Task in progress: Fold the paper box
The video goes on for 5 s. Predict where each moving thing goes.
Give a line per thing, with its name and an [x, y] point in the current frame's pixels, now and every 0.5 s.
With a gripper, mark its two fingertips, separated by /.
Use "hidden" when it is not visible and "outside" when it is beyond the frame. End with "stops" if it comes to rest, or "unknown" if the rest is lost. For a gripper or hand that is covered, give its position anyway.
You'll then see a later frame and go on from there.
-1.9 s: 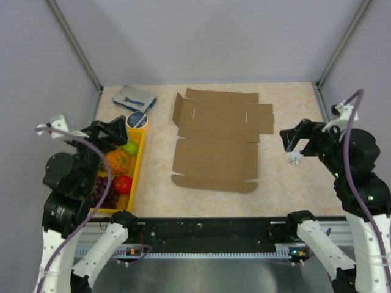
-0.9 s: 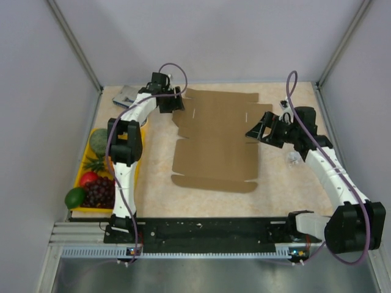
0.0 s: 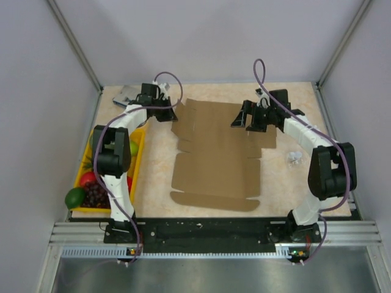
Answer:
robot's left gripper: [177, 119]/[177, 119] [182, 109]/[182, 109] [183, 106]/[183, 106] [175, 99]/[186, 103] [181, 60]/[185, 64] [203, 82]/[202, 84] [207, 87]/[206, 89] [201, 81]/[204, 85] [209, 89]/[210, 92] [203, 82]/[207, 91] [151, 109]/[154, 108]
robot's right gripper: [232, 126]/[246, 129] [230, 103]/[243, 95] [237, 103]/[241, 98] [235, 102]/[235, 102] [230, 101]/[230, 101] [226, 104]/[226, 104] [222, 101]/[222, 101] [219, 101]/[219, 101] [218, 102]/[218, 102] [218, 101]/[218, 101] [220, 101]/[220, 100]

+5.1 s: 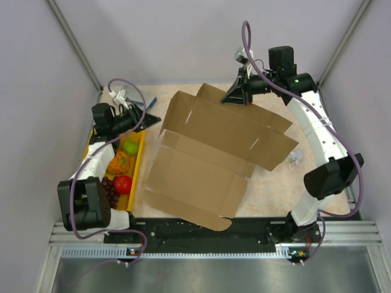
brown cardboard box: [215, 153] [217, 152] [224, 151] [222, 158] [227, 161] [228, 165] [225, 169] [220, 174] stops
robot's left gripper: [158, 120]/[160, 118] [175, 137]/[176, 136] [178, 141]/[182, 141] [169, 140]/[177, 140] [162, 140]/[174, 139] [178, 121]/[192, 124] [183, 118]/[188, 119] [182, 126]/[182, 126] [178, 129]/[184, 130] [184, 123]/[188, 126] [193, 118]/[198, 122]
robot's right gripper: [221, 100]/[221, 100] [223, 98]/[223, 98] [225, 96]/[225, 96] [226, 100]/[226, 100] [230, 108]/[230, 108] [226, 115]/[226, 115] [226, 119]/[226, 119] [224, 126]/[227, 122] [228, 129]/[228, 129] [224, 126]/[224, 126] [221, 127]/[221, 126]

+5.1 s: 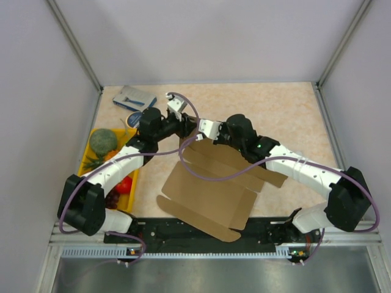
brown cardboard box: [219, 176] [219, 176] [217, 175] [215, 175] [214, 175] [220, 173] [223, 172] [223, 170] stops
robot's left gripper: [194, 120]/[199, 123] [198, 121]/[198, 121] [194, 120]/[194, 120] [190, 121]/[190, 121] [188, 123]/[188, 123] [185, 123]/[188, 124] [167, 138]/[175, 140] [174, 171]/[181, 170] [183, 166]/[186, 165] [186, 159]/[191, 158] [178, 162]/[188, 158]
robot's right gripper: [221, 127]/[221, 126] [222, 129]/[226, 121] [239, 135]/[263, 133] [226, 122]/[228, 138] [227, 121]/[228, 134] [227, 127]/[227, 127] [230, 126]/[230, 127] stops

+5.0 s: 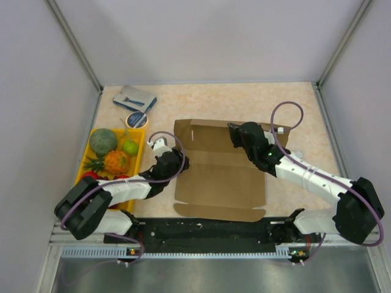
robot's left gripper: [178, 162]/[188, 158] [183, 158]/[189, 155] [193, 153]/[199, 152] [192, 157]/[199, 157] [171, 157]/[180, 157] [163, 147]/[172, 146] [182, 158]/[184, 159] [183, 159]/[183, 159] [183, 158]/[183, 158] [195, 150]/[195, 150] [191, 157]/[191, 157]
robot's right gripper: [230, 124]/[230, 124] [231, 123]/[231, 123] [231, 120]/[231, 120] [230, 126]/[230, 126] [230, 128]/[230, 128] [229, 130]/[229, 131] stops

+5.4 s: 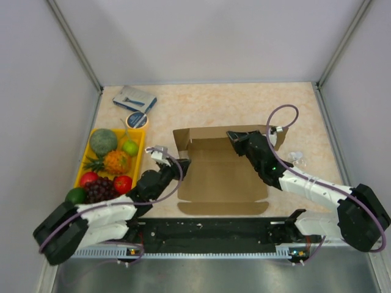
robot's left gripper: [188, 159]/[190, 160] [153, 143]/[160, 140] [178, 131]/[180, 131] [177, 140]/[183, 139] [164, 159]/[175, 158] [168, 168]/[177, 168] [176, 176]/[190, 178] [179, 165]/[181, 165] [180, 153]/[180, 153] [200, 152]/[200, 152] [190, 160]/[198, 162]

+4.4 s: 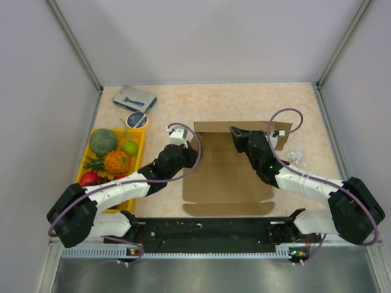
robot's left gripper: [199, 153]/[199, 153] [191, 159]/[199, 160] [182, 157]/[192, 161] [165, 145]/[175, 145] [182, 145]/[190, 149] [190, 144]/[197, 148] [188, 141]/[196, 143] [193, 137]/[193, 137] [185, 141]/[198, 143] [181, 150]/[197, 153] [173, 145]/[189, 146]
robot's right gripper: [232, 128]/[232, 128] [233, 132]/[233, 132] [234, 132]/[234, 132] [233, 132]/[233, 132] [231, 131]/[231, 131] [231, 132]/[231, 132] [230, 132]/[230, 132] [231, 131]/[231, 131] [230, 132]/[230, 132] [229, 134]/[229, 136] [227, 138]/[237, 150]

